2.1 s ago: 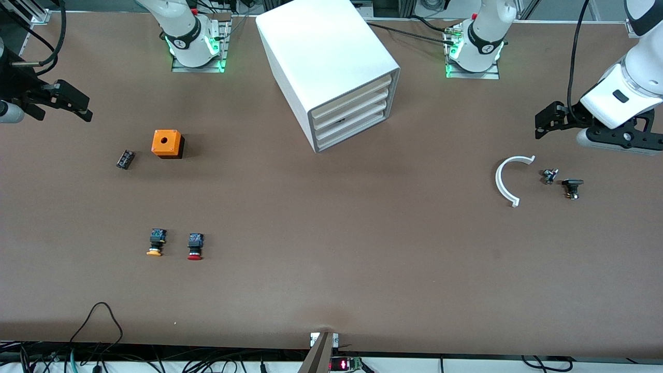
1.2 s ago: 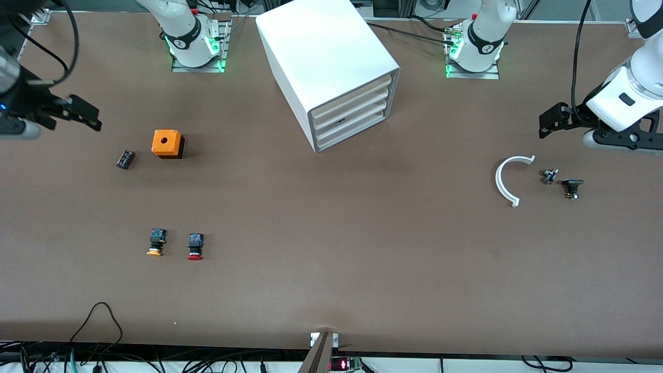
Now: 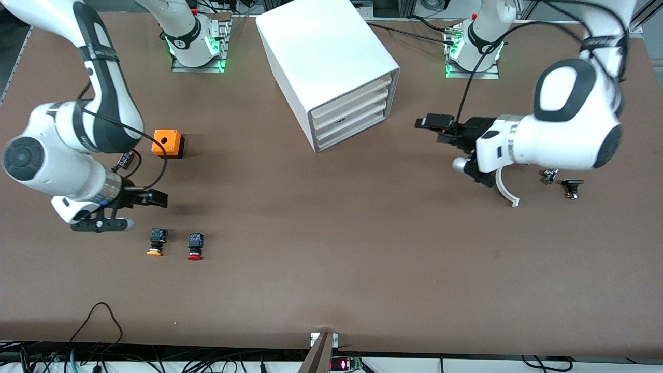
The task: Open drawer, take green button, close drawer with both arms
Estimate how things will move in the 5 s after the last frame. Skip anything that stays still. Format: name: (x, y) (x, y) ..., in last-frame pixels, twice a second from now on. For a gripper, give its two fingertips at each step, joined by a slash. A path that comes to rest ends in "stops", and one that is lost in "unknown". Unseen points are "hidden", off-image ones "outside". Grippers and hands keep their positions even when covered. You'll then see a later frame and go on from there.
white drawer: (334, 91) (334, 91) (334, 91) (334, 91) (334, 91) (334, 92) (340, 101) (352, 122) (362, 139) (367, 145) (369, 148)
green push button: hidden hidden hidden hidden hidden hidden (339, 130) (351, 151) (361, 168) (365, 175) (367, 180)
robot's left gripper: (416, 124)/(436, 137) (380, 127)/(392, 142) (366, 121)/(371, 135) (359, 114)/(363, 125) (359, 112)/(363, 122) (357, 113)/(358, 116) (364, 127)/(365, 129) (381, 153)/(382, 155) (388, 163)/(389, 164) (394, 172)/(396, 174) (408, 174)/(416, 184)
robot's right gripper: (132, 205)/(163, 205) (153, 210)/(183, 212) (172, 211)/(202, 215) (199, 208)/(228, 216) (216, 208)/(244, 219) (233, 205)/(260, 219) (247, 202)/(273, 220) (277, 191)/(300, 213) (311, 179)/(330, 203) (338, 167)/(354, 192) (357, 165)/(371, 190)

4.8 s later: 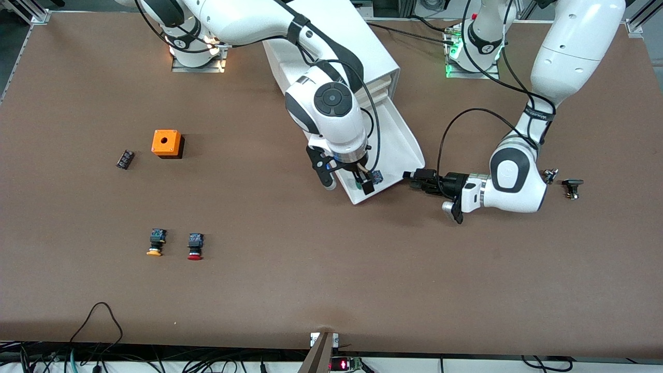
white drawer: (369, 148) (369, 148) (369, 148) (369, 148) (369, 148) (369, 148) (369, 148) (369, 148) (365, 144) (362, 138) (353, 123)
green push button: (368, 179) (367, 180) (367, 180) (368, 182) (368, 182) (356, 191) (320, 216) (273, 237) (250, 241) (231, 244) (227, 244)
robot's left gripper: (403, 176)/(409, 184) (425, 172)/(437, 183) (450, 159)/(470, 168) (475, 158)/(504, 166) (494, 163)/(532, 172) (485, 181)/(523, 181) (439, 208)/(468, 201) (396, 208)/(420, 197) (388, 203)/(411, 192) (375, 190)/(399, 179) (365, 169)/(390, 161)
robot's right gripper: (353, 165)/(366, 190) (364, 166)/(377, 190) (367, 168)/(379, 189) (372, 175)/(377, 185) (372, 176)/(378, 186) (360, 184)/(368, 193) (319, 207)/(331, 214) (273, 226)/(286, 229) (224, 241)/(237, 241) (218, 243)/(230, 242) (217, 240)/(232, 238)

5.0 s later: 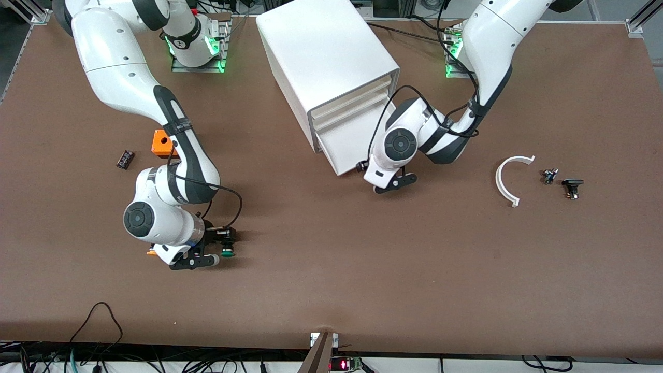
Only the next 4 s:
white drawer: (352, 121) (345, 108) (337, 97) (335, 94) stops
robot's left gripper: (365, 167)/(389, 159) (356, 151)/(381, 143) (349, 139)/(374, 131) (347, 135)/(372, 127) (349, 132)/(373, 125) (373, 152)/(400, 145) (431, 179)/(464, 178) (489, 182)/(528, 189) (538, 150)/(581, 157)
robot's right gripper: (216, 240)/(232, 238) (177, 247)/(204, 246) (126, 231)/(156, 231) (94, 183)/(128, 183) (66, 135)/(105, 135) (45, 116)/(87, 118) (52, 113)/(93, 120) (43, 118)/(87, 119) (42, 119)/(87, 120)

